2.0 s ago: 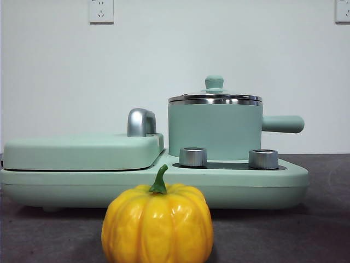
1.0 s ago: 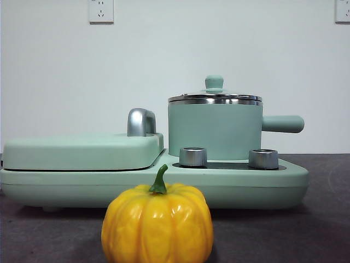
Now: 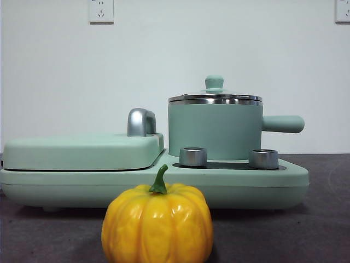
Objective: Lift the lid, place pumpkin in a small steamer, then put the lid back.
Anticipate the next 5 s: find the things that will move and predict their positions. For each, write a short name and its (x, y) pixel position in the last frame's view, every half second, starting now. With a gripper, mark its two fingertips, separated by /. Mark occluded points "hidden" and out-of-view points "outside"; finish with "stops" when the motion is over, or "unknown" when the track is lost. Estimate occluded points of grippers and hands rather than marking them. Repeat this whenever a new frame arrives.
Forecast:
left gripper: outside outside (53, 15)/(50, 18) (97, 26)/(88, 30) (144, 26)/(130, 32) (190, 44)/(174, 50) (219, 51)/(203, 57) (228, 73)/(211, 77) (230, 80)/(213, 84) (228, 81)/(215, 85) (228, 81)/(217, 84)
right gripper: outside outside (347, 24)/(349, 28) (341, 26)/(346, 29) (333, 24)/(337, 27) stops

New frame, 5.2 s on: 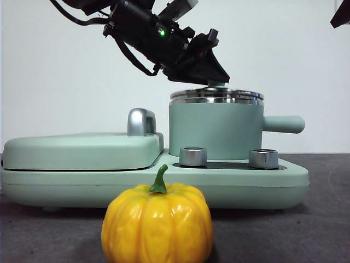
glass lid with green knob: (217, 90) (216, 71) (184, 45) (142, 32) (104, 46) (70, 39) (63, 32) stops
yellow toy pumpkin: (157, 225) (157, 225) (157, 225) (157, 225) (157, 225) (157, 225) (157, 225) (157, 225) (156, 225) (160, 216) (206, 158)
left gripper: (229, 80)/(218, 84) (227, 55)/(217, 59) (196, 28)/(185, 32) (156, 12)/(144, 16) (120, 25)/(107, 30) (89, 17)/(75, 22) (83, 10)/(68, 15) stops
right gripper: (332, 24)/(336, 27) (332, 24)/(336, 27) (331, 24)/(339, 27) (325, 24)/(343, 25) (304, 20)/(321, 24) (240, 64)/(255, 68) (189, 129)/(208, 124) (165, 178)/(188, 166) (157, 212)/(181, 195) (161, 220)/(188, 202) (200, 138)/(245, 129)

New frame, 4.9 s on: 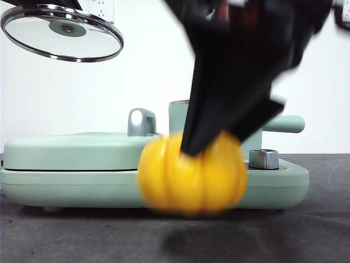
glass lid with green knob: (63, 32) (62, 34) (62, 34) (63, 33) (63, 33) (63, 33) (63, 33) (63, 33) (61, 36) (64, 36) (98, 34)
yellow toy pumpkin: (192, 173) (263, 98) (262, 55) (234, 62) (223, 103) hidden hidden hidden hidden hidden hidden
left gripper: (83, 10)/(68, 16) (81, 12)/(67, 18) (81, 11)/(67, 17) (82, 11)/(68, 16) (82, 10)/(68, 16) (82, 10)/(68, 16) (82, 10)/(68, 16) (82, 10)/(68, 16) (80, 14)/(66, 19) (83, 14)/(69, 19) (114, 13)/(101, 18)
right gripper: (187, 153)/(232, 141) (249, 79)/(296, 80) (246, 39)/(291, 44) (220, 50)/(258, 55) (206, 94)/(239, 98) (199, 115)/(231, 118) (196, 129)/(228, 133) (188, 130)/(227, 134) (194, 85)/(230, 90) (231, 65)/(270, 70) (291, 61)/(325, 64)

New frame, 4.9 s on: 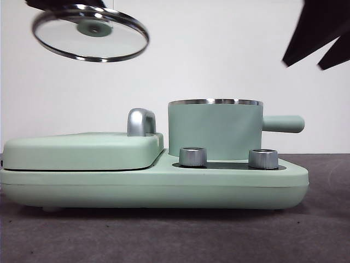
glass lid with green knob: (91, 32) (145, 50) (185, 67) (204, 82) (214, 88) (216, 93) stops
left gripper: (107, 10)/(94, 15) (158, 30)/(145, 34) (196, 49)/(184, 54) (214, 65)/(204, 70) (224, 73)/(214, 78) (227, 80)/(216, 83) (227, 81)/(217, 84) (227, 81)/(217, 84) (227, 82)/(216, 85) (226, 82)/(211, 86) (217, 74)/(195, 81)
right gripper: (285, 64)/(320, 67) (332, 44)/(349, 49) (349, 55)/(349, 61) outside outside outside outside outside outside outside outside

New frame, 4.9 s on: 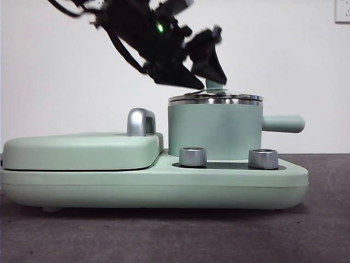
left gripper: (225, 82)/(203, 87) (187, 45)/(163, 59) (144, 40)/(119, 56) (97, 60)/(71, 76) (71, 53)/(43, 71) (56, 65)/(50, 68) (55, 63)/(50, 66) (19, 63)/(14, 67) outside outside outside
right gripper: outside outside (333, 74)/(349, 83) (285, 86)/(321, 96) (262, 85)/(299, 96) (273, 83)/(278, 86) (270, 79)/(275, 82) stops

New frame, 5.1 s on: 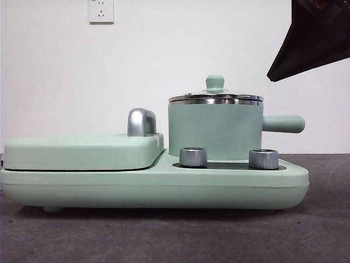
right gripper: (269, 77)/(274, 81) (294, 55)/(299, 58) outside outside outside outside outside outside outside outside outside

